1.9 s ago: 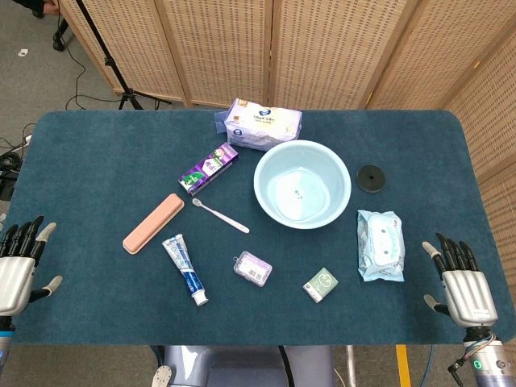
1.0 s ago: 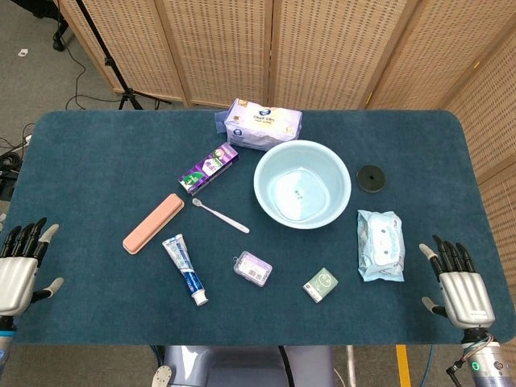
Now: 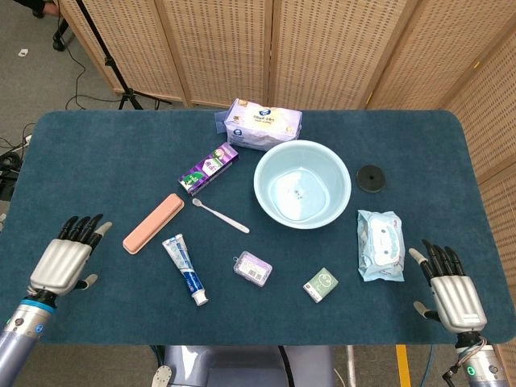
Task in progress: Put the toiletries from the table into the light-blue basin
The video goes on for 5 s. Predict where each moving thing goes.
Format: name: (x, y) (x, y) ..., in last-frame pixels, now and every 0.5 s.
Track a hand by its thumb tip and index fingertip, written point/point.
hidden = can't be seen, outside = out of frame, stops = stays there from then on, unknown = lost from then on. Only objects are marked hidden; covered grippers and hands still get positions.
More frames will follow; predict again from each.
blue and white toothpaste tube: (185, 268) (185, 268) (185, 268) (183, 274) (188, 264) (200, 239) (235, 202) (277, 182) (297, 193) stops
left robot hand: (96, 277)/(110, 223) (144, 277)/(168, 231) (174, 276)/(193, 247) (176, 273)/(195, 254) (182, 264)/(200, 247) (191, 239)/(209, 217) (225, 203)/(243, 182) (272, 185)/(289, 163) (290, 198)/(307, 171) (289, 207)/(311, 170) (270, 233)/(298, 192)
right robot hand: (415, 303)/(410, 250) (417, 302)/(414, 249) (420, 301)/(420, 246) (422, 299)/(422, 245) (421, 301)/(421, 246) (427, 296)/(431, 243) (435, 292)/(441, 239) (440, 290)/(450, 238) (445, 289)/(456, 235) (442, 289)/(452, 237) (438, 290)/(446, 238)

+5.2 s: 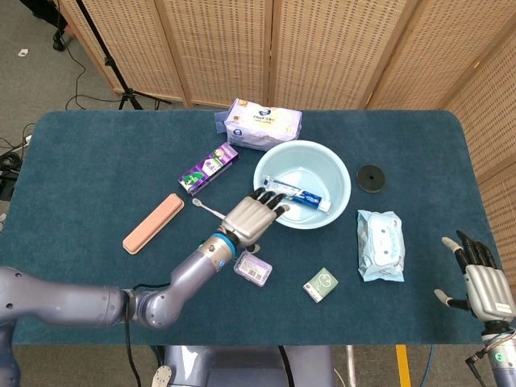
small lilac floss box: (253, 268) (253, 268) (253, 268) (253, 268) (259, 262) (268, 241) (275, 199) (282, 181) (296, 201) (297, 209) (296, 210)
left robot hand: (258, 248)/(288, 207) (219, 267)/(245, 232) (231, 276)/(254, 245) (243, 278)/(264, 251) (253, 271)/(274, 247) (261, 252)/(281, 225) (268, 213)/(285, 183) (277, 194)/(293, 164) (288, 205)/(308, 168) (275, 208)/(298, 166) (224, 212)/(245, 169)
right robot hand: (436, 290)/(443, 239) (429, 293)/(435, 240) (430, 292)/(435, 239) (431, 291)/(438, 239) (431, 291)/(439, 239) (430, 292)/(435, 239) (431, 291)/(438, 239) (440, 288)/(450, 236) (441, 286)/(454, 235) (439, 287)/(450, 236) (434, 288)/(443, 237)

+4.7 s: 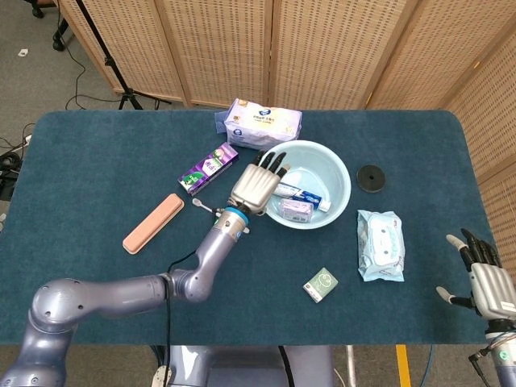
white toothbrush: (221, 216) (221, 216) (221, 216) (221, 216) (221, 216) (221, 216) (222, 216) (228, 213) (237, 202) (253, 187) (285, 187)
left robot hand: (265, 209)/(289, 166) (197, 214)/(216, 172) (201, 215)/(216, 183) (206, 215)/(218, 193) (214, 216)/(225, 199) (220, 217)/(228, 206) (222, 217)/(228, 209) (227, 214)/(233, 206) (233, 201)/(239, 193) (249, 185)/(256, 176) (279, 185)/(287, 174)
right robot hand: (438, 288)/(447, 236) (431, 289)/(439, 237) (429, 289)/(437, 238) (428, 290)/(435, 238) (428, 290)/(435, 238) (428, 289)/(435, 238) (428, 290)/(434, 238) (426, 291)/(433, 239) (425, 291)/(431, 239) (429, 290)/(437, 238) (434, 289)/(443, 238)

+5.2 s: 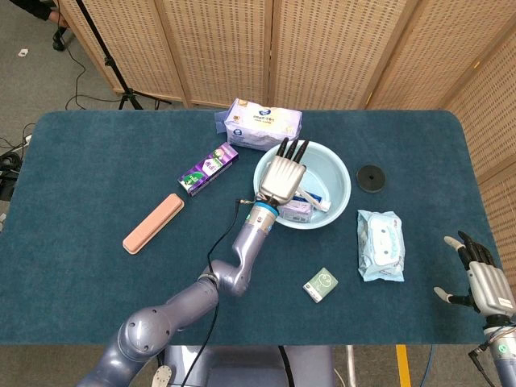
left robot hand: (294, 188)/(302, 176) (295, 195)/(315, 160) (268, 193)/(288, 149) (212, 197)/(230, 149) (168, 222)/(184, 181) (130, 243)/(140, 199) (126, 247)/(131, 206) (139, 244)/(143, 205) (146, 244)/(150, 204) (152, 244)/(156, 204) (148, 241)/(150, 202)
right robot hand: (435, 289)/(445, 238) (433, 291)/(442, 240) (428, 293)/(434, 241) (426, 295)/(431, 242) (422, 296)/(426, 243) (412, 299)/(414, 246) (404, 303)/(404, 249) stops

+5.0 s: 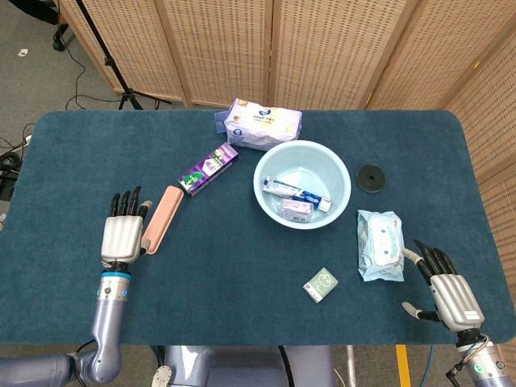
pink toothbrush case: (161, 220) (161, 220) (161, 220) (161, 220) (160, 220) (156, 220) (156, 220) (156, 220) (153, 215) (146, 217) (145, 217)
left robot hand: (148, 241)/(150, 202) (135, 248)/(137, 209) (148, 244)/(153, 207) (161, 239)/(170, 203) (152, 243)/(161, 209) (125, 246)/(133, 211) (127, 244)/(135, 208) (142, 240)/(151, 206) (135, 235)/(141, 205) (119, 228)/(123, 193) (128, 229)/(129, 190)
right robot hand: (403, 304)/(403, 250) (401, 305)/(399, 252) (401, 305)/(400, 252) (401, 306)/(399, 252) (400, 306)/(397, 253) (397, 308)/(394, 255) (395, 310)/(391, 257) (397, 310)/(393, 256) (395, 311)/(390, 258) stops

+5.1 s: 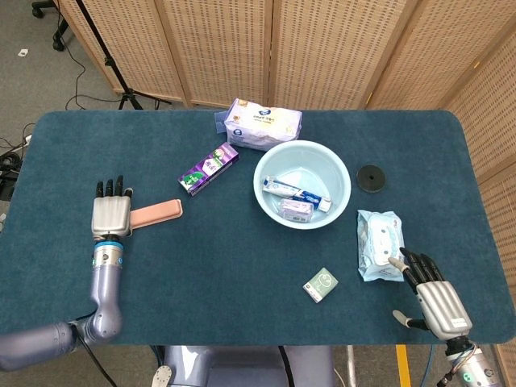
pink toothbrush case: (145, 217) (145, 217) (146, 217) (148, 213) (153, 204) (179, 194) (232, 176) (276, 176) (300, 187) stops
left robot hand: (131, 229)/(131, 189) (138, 231)/(139, 193) (140, 230)/(142, 196) (144, 225)/(146, 197) (148, 216)/(151, 188) (173, 206)/(178, 177) (224, 188)/(231, 158) (270, 187)/(279, 159) (294, 197)/(305, 166) (286, 196)/(299, 156) (268, 198)/(285, 156)
right robot hand: (394, 311)/(389, 258) (395, 311)/(391, 257) (396, 311)/(392, 257) (397, 310)/(393, 256) (397, 310)/(394, 256) (400, 308)/(399, 254) (407, 303)/(410, 249) (417, 298)/(422, 244) (426, 296)/(433, 242) (425, 298)/(431, 245) (422, 300)/(427, 247)

